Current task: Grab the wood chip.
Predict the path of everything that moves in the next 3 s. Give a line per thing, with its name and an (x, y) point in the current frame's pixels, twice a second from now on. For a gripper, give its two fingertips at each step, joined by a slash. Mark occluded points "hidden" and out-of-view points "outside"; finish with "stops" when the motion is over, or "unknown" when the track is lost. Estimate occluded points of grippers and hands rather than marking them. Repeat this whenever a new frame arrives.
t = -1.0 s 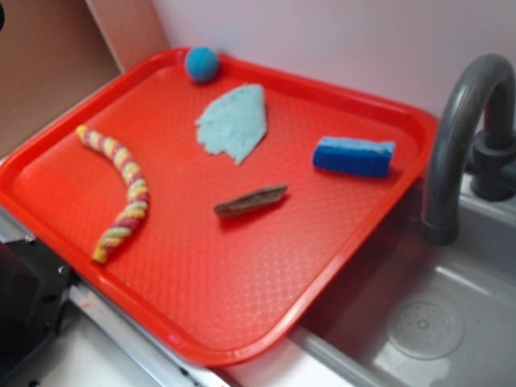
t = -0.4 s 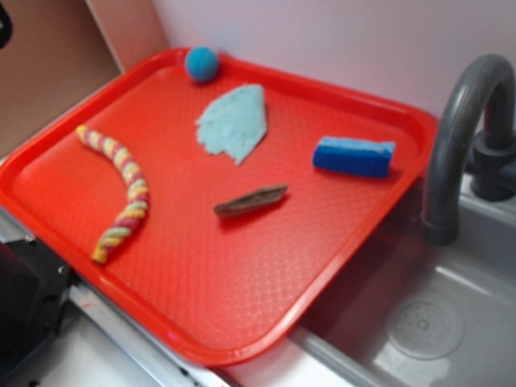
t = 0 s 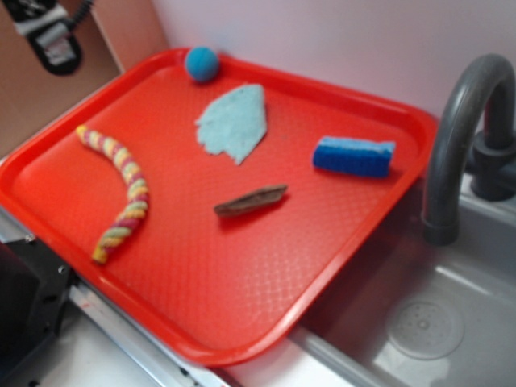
brown wood chip: (251, 202) (251, 202) (251, 202) (251, 202) (251, 202) (246, 196) (221, 143)
black robot gripper: (66, 73)/(14, 15) (174, 139)/(121, 88) (240, 208)/(200, 164) (257, 249)/(221, 202) (253, 243)/(224, 202) (250, 236)/(223, 203) (228, 178)/(197, 150)

